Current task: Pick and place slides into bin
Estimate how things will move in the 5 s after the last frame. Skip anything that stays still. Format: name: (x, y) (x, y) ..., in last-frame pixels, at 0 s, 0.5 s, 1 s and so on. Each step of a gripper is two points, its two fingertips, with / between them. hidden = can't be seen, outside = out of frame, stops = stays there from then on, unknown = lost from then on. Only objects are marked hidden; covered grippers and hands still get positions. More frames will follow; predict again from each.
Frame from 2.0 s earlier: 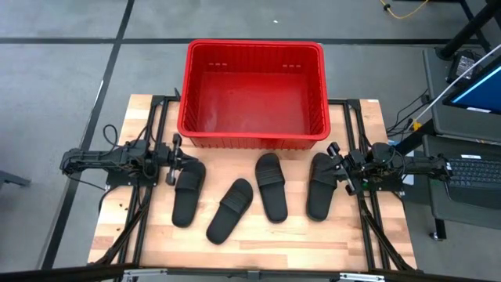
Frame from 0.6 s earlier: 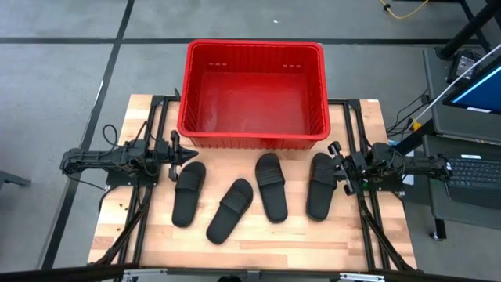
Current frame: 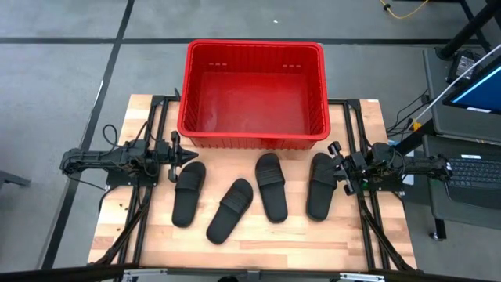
left gripper: (199, 153)/(199, 154) (198, 149)/(198, 150) (194, 148)/(194, 149) (199, 158)/(199, 160) (211, 159)/(209, 167) (214, 161)/(212, 172) (214, 171)/(212, 181) (214, 180)/(212, 190) stops
right gripper: (322, 172)/(323, 174) (323, 167)/(323, 169) (321, 162)/(322, 164) (317, 167)/(318, 171) (313, 172)/(316, 180) (313, 177)/(316, 186) (315, 182)/(317, 192) (316, 188)/(318, 197) (319, 183)/(314, 193) stops

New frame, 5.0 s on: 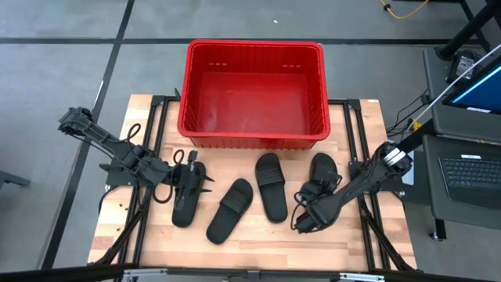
black slide sandal: (321, 187) (321, 187) (321, 187) (319, 189) (309, 195) (299, 194) (287, 173) (282, 141) (288, 108) (297, 87) (301, 80)
left gripper: (214, 181)/(212, 191) (214, 181)/(212, 191) (214, 181)/(212, 191) (214, 181)/(212, 191) (215, 181)/(212, 191) (216, 179)/(214, 189) (215, 169)/(214, 180) (213, 161)/(213, 172) (213, 157)/(213, 168) (212, 153)/(213, 164) (210, 149)/(212, 160)
right gripper: (323, 181)/(317, 191) (322, 182)/(318, 190) (322, 183)/(319, 188) (320, 184)/(318, 188) (309, 189)/(308, 193) (297, 187)/(296, 191) (286, 166)/(284, 170) (282, 136)/(280, 139) (289, 102)/(287, 106) (298, 82)/(297, 86) (302, 76)/(300, 80)

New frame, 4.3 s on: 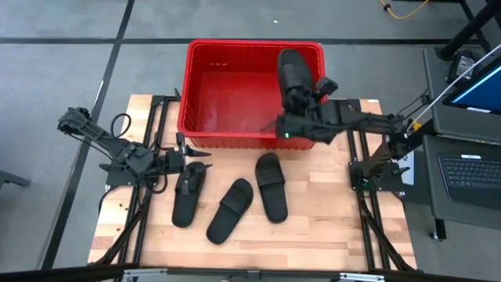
black slide sandal: (296, 89) (300, 83) (304, 77) (305, 77) (302, 86) (298, 96) (298, 104) (298, 108) (298, 113) stops
left gripper: (212, 154)/(213, 165) (211, 151)/(212, 161) (209, 147)/(212, 157) stops
right gripper: (297, 85)/(295, 89) (300, 78)/(299, 82) (304, 72)/(302, 76) (305, 72)/(303, 76) (302, 82)/(300, 86) (299, 92)/(297, 96) (299, 100)/(297, 104) (299, 104)/(297, 108) (299, 109)/(297, 113) (299, 111)/(297, 116) (300, 111)/(297, 118)

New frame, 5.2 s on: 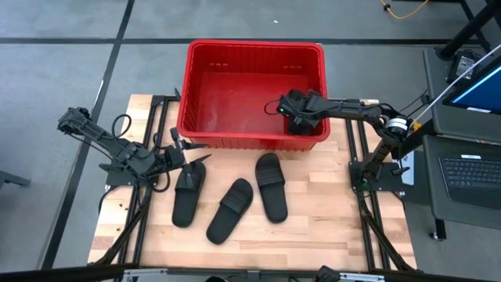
left gripper: (208, 145)/(211, 154) (208, 145)/(211, 154) (208, 145)/(211, 154) (208, 145)/(211, 154) (208, 145)/(211, 154) (208, 145)/(211, 154) (207, 150)/(209, 161) (205, 159)/(205, 170) (202, 171)/(202, 181) stops
right gripper: (300, 111)/(297, 118) (300, 110)/(296, 118) (299, 108)/(295, 117) (296, 106)/(291, 115) (288, 102)/(281, 110) (287, 111)/(280, 119) (287, 137)/(282, 143) (285, 165)/(284, 170) (280, 192)/(285, 196) (286, 190)/(287, 192) (289, 184)/(289, 186)

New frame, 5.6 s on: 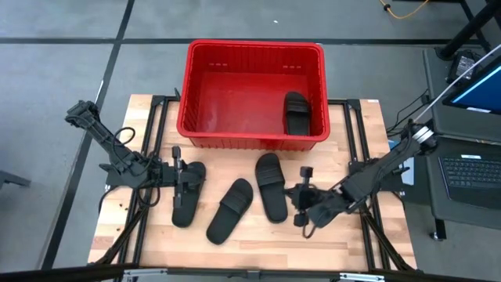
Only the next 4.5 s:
black slide sandal: (272, 187) (272, 187) (272, 187) (272, 187) (270, 188) (268, 190) (266, 192) (264, 187) (267, 154) (272, 114)
right gripper: (282, 189)/(281, 193) (276, 193)/(274, 201) (274, 188)/(272, 197) (272, 183)/(270, 192) (270, 183)/(268, 191) (268, 185)/(266, 191) (266, 186)/(265, 190) (263, 181)/(261, 185) (267, 148)/(266, 152) (273, 108)/(272, 112)

